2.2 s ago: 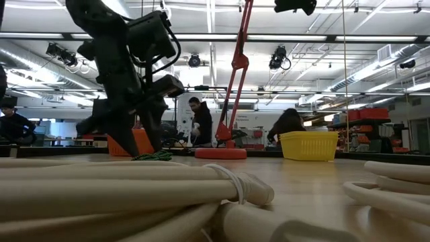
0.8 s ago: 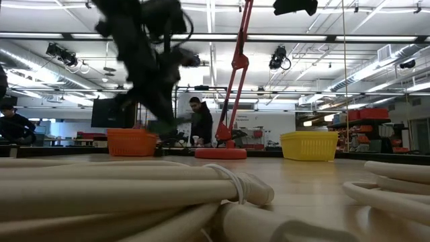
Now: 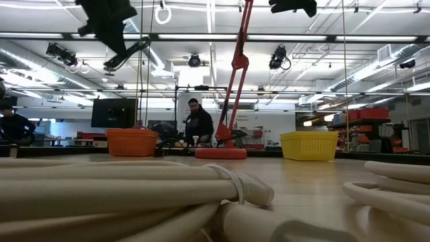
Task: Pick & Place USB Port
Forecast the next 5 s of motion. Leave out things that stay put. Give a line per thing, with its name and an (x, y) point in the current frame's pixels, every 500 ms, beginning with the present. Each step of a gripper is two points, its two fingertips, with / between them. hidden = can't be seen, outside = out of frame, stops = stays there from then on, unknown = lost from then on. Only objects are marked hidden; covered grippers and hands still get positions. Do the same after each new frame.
green cable bundle: (128, 54) (127, 80) (129, 104) (134, 117) hidden hidden hidden hidden hidden hidden hidden
robot's left gripper: (126, 56)/(126, 56) (126, 83)/(127, 83) (130, 105)/(130, 105) (137, 120)/(137, 120) (130, 124)/(137, 121) (141, 84)/(145, 80) (56, 38)/(55, 29) outside outside (5, 141)/outside outside
robot's right gripper: (270, 4)/(272, 11) outside outside outside outside outside/(260, 5) (260, 1)/(261, 8) outside/(261, 7) stops

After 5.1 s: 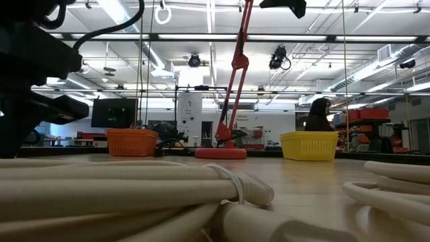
coiled beige cable: (28, 165) (76, 114) (212, 28) (232, 26) (223, 31) (230, 27) (255, 54) (277, 77) (289, 83) (306, 101) (312, 110)
robot's left gripper: outside (71, 144)/(68, 144) (203, 23)/(204, 23) (223, 16)/(223, 16) (217, 20)/(217, 20) (223, 13)/(224, 13) (222, 14)/(224, 15) (217, 20)/(218, 20) (212, 23)/(214, 24) stops
robot's right gripper: outside/(261, 6) outside/(262, 8) outside/(261, 7) (259, 4)/(261, 12) (256, 4)/(257, 12) (250, 18)/(250, 20) (258, 36)/(259, 37) (293, 67)/(294, 67) (301, 72)/(302, 73) (321, 92)/(322, 94) (331, 99)/(332, 100)

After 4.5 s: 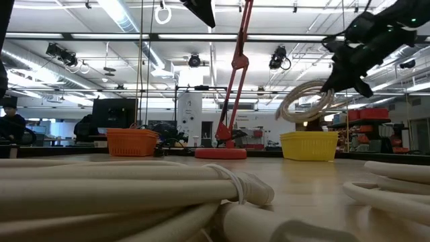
coiled beige cable: (306, 101) (312, 110) (317, 118) (317, 122) (316, 123) (317, 127) stops
robot's right gripper: (321, 92)/(322, 94) (331, 99)/(332, 100) (329, 107)/(331, 108) (329, 115)/(331, 117) (326, 112)/(329, 115) (317, 101)/(325, 110) (326, 111)/(333, 117) (326, 110)/(334, 117) (322, 91)/(329, 98) (335, 41)/(338, 53) outside

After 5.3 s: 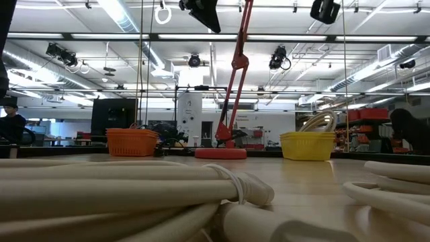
coiled beige cable: hidden hidden hidden hidden hidden hidden hidden (314, 76) (283, 55) (284, 35) (300, 43)
robot's right gripper: outside (411, 48)/(412, 60) outside outside outside outside outside (379, 117)/(379, 117) (289, 74)/(289, 74) (300, 51)/(300, 51) (306, 44)/(306, 44)

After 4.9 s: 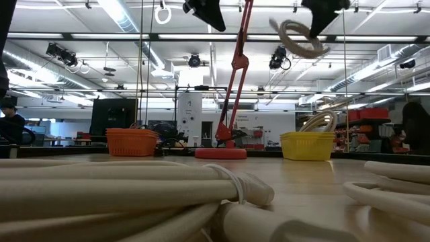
coiled beige cable: (300, 39) (299, 58) (305, 74) (310, 90) (329, 93) (335, 96) (320, 97) (317, 98) (315, 99) (320, 113) (318, 119)
robot's right gripper: (311, 38)/(311, 38) (307, 50)/(307, 50) (312, 75)/(312, 75) (317, 85)/(317, 85) (346, 88)/(346, 88) (346, 91)/(346, 91) (331, 92)/(331, 92) (328, 92)/(328, 92) (327, 92)/(328, 92) stops

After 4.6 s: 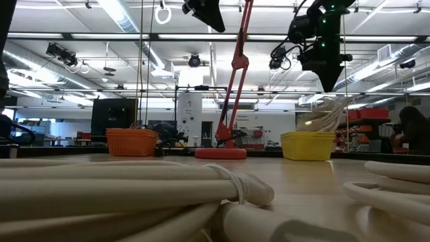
coiled beige cable: (321, 116) (317, 120) (314, 123) stops
loosely coiled beige cable: (396, 191) (396, 191) (396, 191) (396, 191) (396, 191) (396, 191) (394, 195) (369, 180) (339, 114) (335, 71) (325, 89)
robot's left gripper: (222, 30)/(223, 30) (221, 31)/(223, 31) (211, 42)/(212, 42) (198, 45)/(199, 44) (196, 31)/(197, 31) (197, 31)/(197, 31) (196, 32)/(197, 31) (196, 32)/(197, 31) (200, 29)/(201, 29) (206, 25)/(207, 24) (208, 24)/(209, 23)
robot's right gripper: (327, 92)/(329, 91) (324, 93)/(328, 91) (303, 82)/(306, 85) (327, 81)/(328, 89) outside outside outside outside (356, 92)/(356, 92) (362, 43)/(362, 43) (341, 67)/(341, 67)

